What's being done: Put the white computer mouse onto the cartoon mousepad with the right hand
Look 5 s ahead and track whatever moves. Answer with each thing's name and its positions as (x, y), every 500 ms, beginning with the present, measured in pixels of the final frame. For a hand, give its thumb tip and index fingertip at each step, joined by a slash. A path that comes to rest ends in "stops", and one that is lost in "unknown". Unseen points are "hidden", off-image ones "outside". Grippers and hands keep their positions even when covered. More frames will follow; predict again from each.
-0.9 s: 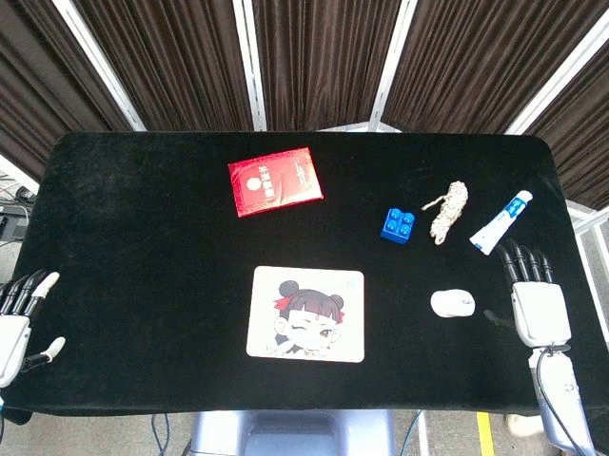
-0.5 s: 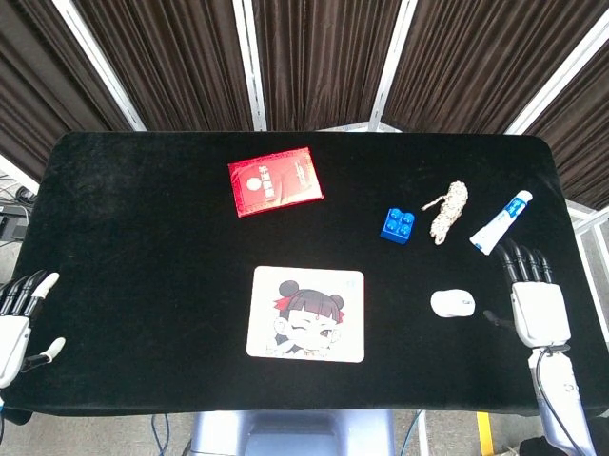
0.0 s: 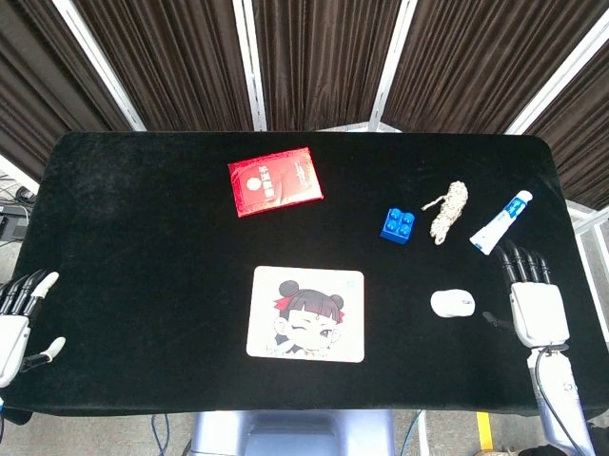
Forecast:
white computer mouse: (453, 303) (453, 303) (453, 303) (453, 303) (453, 303) (450, 303) (434, 295) (391, 285) (334, 293) (309, 309) (309, 311)
right hand: (483, 313)/(497, 247) (471, 321)/(473, 267) (458, 327)/(454, 278) (450, 326)/(445, 282) (447, 324)/(443, 285) (442, 321)/(439, 287) (427, 314)/(422, 280) (389, 304)/(374, 271) (340, 310)/(313, 282) (317, 326)/(283, 304) (319, 331)/(282, 313)

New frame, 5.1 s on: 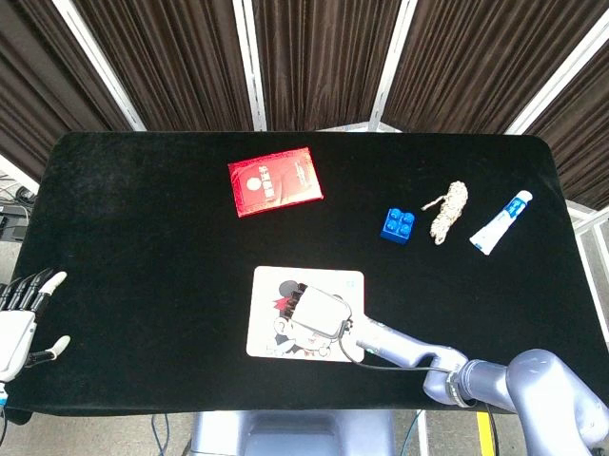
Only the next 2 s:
right hand: (320, 332)/(283, 314) (319, 335)/(281, 307) (340, 317)/(307, 282) (401, 301)/(387, 250) (450, 303)/(455, 238)

